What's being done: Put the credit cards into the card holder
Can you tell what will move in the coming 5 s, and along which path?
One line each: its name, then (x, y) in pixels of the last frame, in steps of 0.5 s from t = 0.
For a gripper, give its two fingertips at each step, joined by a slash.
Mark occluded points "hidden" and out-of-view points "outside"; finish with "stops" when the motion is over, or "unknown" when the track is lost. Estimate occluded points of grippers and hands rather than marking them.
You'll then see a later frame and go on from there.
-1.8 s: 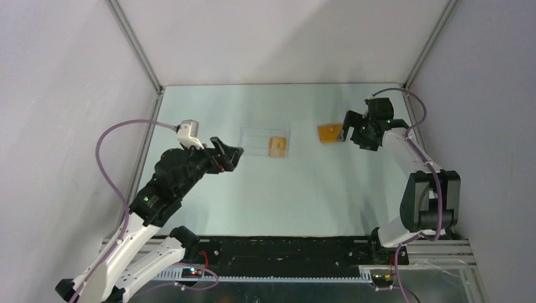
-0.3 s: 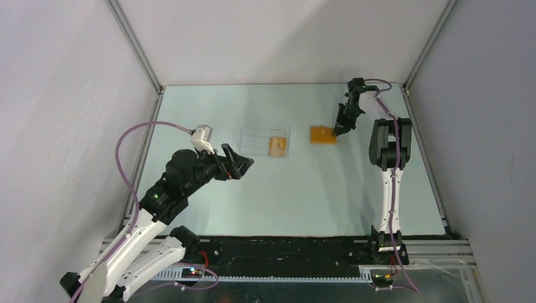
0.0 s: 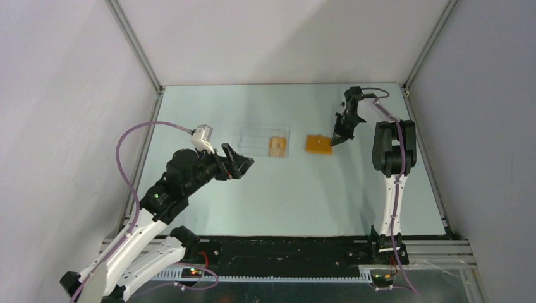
orange card holder: (319, 145) (314, 181) (312, 196) (309, 197) (307, 197) (308, 195) (299, 202) (296, 204) (296, 201) (296, 200) (294, 205)
robot's left gripper: (233, 159)/(252, 159) (243, 167)/(261, 166) (274, 195)/(289, 190) (293, 195)/(301, 191) (299, 188)/(300, 188) (300, 185)/(300, 185) (292, 192)/(292, 192) (289, 193)/(289, 193) (288, 193)/(288, 193) (288, 196)/(288, 196) (287, 200)/(287, 200)
robot's right gripper: (332, 145)/(332, 145) (327, 185)/(327, 185) (320, 190)/(331, 193) (317, 193)/(320, 195) (316, 197)/(318, 199) (314, 193)/(329, 196) (303, 193)/(321, 187) (296, 200)/(313, 191) (301, 189)/(310, 184) (307, 182)/(318, 178) (304, 185)/(319, 181)

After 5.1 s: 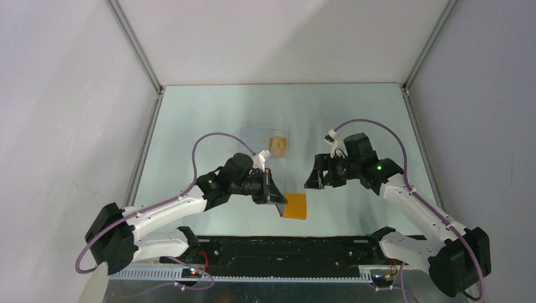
orange card holder: (293, 206) (293, 198) (293, 189) (294, 181) (298, 179) (293, 186) stops
robot's left gripper: (287, 201)/(287, 201) (283, 198)/(283, 198) (284, 190)/(284, 190) (270, 177)/(284, 179) (249, 178)/(267, 172) (251, 184)/(268, 176) (259, 186)/(276, 178) (261, 186)/(278, 179) (270, 183)/(280, 181) (268, 185)/(284, 181) (269, 188)/(286, 184)
robot's right gripper: (305, 185)/(319, 183) (304, 193)/(309, 191) (299, 196)/(300, 195) (305, 181)/(305, 181) (305, 185)/(305, 185) (286, 205)/(299, 196) (275, 197)/(290, 189) (264, 201)/(276, 193) (265, 198)/(276, 192) (275, 193)/(287, 189) (299, 183)/(309, 188)

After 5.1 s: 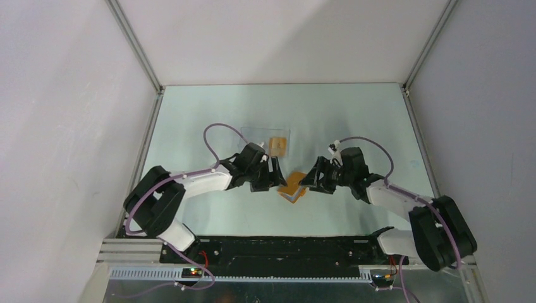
orange card holder: (293, 187) (293, 186) (294, 190) (296, 195) (295, 194) (291, 195) (286, 196) (276, 198) (271, 204) (268, 206) (266, 207)
robot's left gripper: (269, 188)/(286, 184) (273, 184)/(284, 180) (279, 189)/(286, 186) (284, 203)/(289, 201) (280, 202)/(287, 199) (281, 200)/(287, 198) (272, 202)/(286, 195) (256, 196)/(268, 185) (253, 201)/(263, 192) (253, 202)/(253, 202) (253, 200)/(253, 200)
robot's right gripper: (299, 183)/(309, 188) (298, 183)/(303, 186) (293, 177)/(299, 179) (291, 183)/(302, 184) (295, 187)/(305, 189) (290, 189)/(296, 190) (283, 186)/(288, 188) (269, 189)/(274, 191) (257, 205)/(262, 206) (263, 192)/(271, 193) (279, 192)/(287, 193)

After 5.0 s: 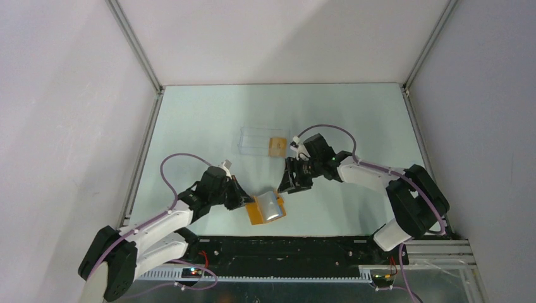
orange card holder: (266, 207) (266, 207) (269, 203) (273, 192) (278, 192) (286, 192) (285, 193) (283, 196) stops
robot's left gripper: (253, 200)/(253, 200) (253, 200)/(253, 200) (254, 201)/(254, 201) (254, 197)/(261, 193) (256, 192)/(264, 189) (272, 187)/(279, 185) (274, 189)/(274, 189) (274, 192)/(274, 192) (273, 193)/(273, 193) (265, 197)/(276, 194) (261, 184)/(268, 183)
robot's right gripper: (279, 191)/(287, 192) (281, 199)/(286, 201) (278, 200)/(278, 200) (284, 179)/(284, 179) (287, 185)/(287, 185) (302, 186)/(302, 186) (305, 188)/(306, 188) (297, 176)/(306, 175) (285, 193)/(285, 193) (282, 198)/(282, 198) (278, 198)/(278, 198)

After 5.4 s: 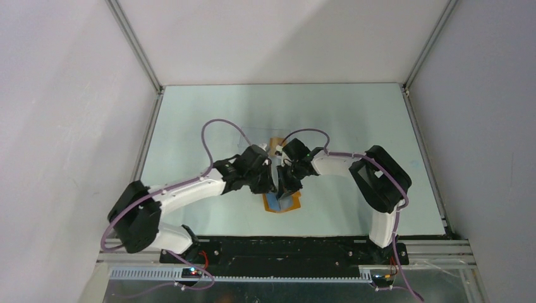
orange card holder: (282, 199) (278, 201) (279, 201) (285, 200) (287, 199) (287, 199) (289, 199) (292, 198) stops
robot's left gripper: (276, 190)/(276, 190) (266, 203)/(266, 203) (266, 203)/(266, 203) (270, 200)/(270, 200) (271, 200)/(271, 200) (272, 201)/(272, 201) (270, 199)/(270, 199) (258, 178)/(266, 175) (230, 150)/(244, 143) (233, 144)/(242, 141) (233, 154)/(233, 154)
robot's right gripper: (278, 198)/(278, 198) (280, 198)/(280, 198) (285, 197)/(285, 197) (293, 198)/(293, 198) (304, 200)/(304, 200) (304, 203)/(304, 203) (304, 196)/(305, 196) (300, 190)/(302, 190) (306, 191)/(307, 191) (303, 193)/(305, 193) (302, 194)/(304, 194)

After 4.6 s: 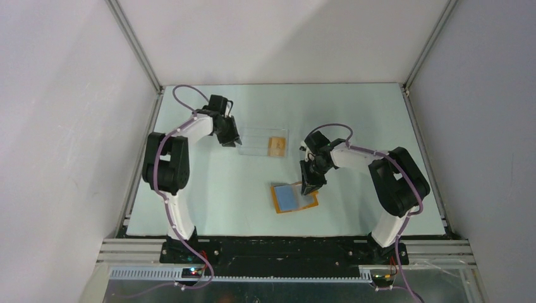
clear plastic tray: (263, 142) (254, 151) (252, 159) stops
gold credit cards: (276, 146) (268, 151) (266, 162) stops
robot's left gripper: (235, 145)/(240, 143) (230, 159)/(230, 159) (225, 167)/(228, 167) (219, 146)/(235, 144) (242, 153)/(254, 150) (253, 158)/(261, 155) (255, 160)/(262, 157) (258, 162)/(264, 160) (259, 163)/(265, 161) (259, 163)/(267, 161) (255, 165)/(262, 163)
robot's right gripper: (303, 193)/(304, 193) (302, 195)/(304, 195) (301, 196)/(303, 196) (296, 191)/(298, 191) (290, 183)/(294, 184) (282, 164)/(288, 166) (283, 182)/(287, 182) (287, 172)/(292, 173) (278, 166)/(285, 168) (274, 164)/(280, 165) (276, 166)/(278, 166)

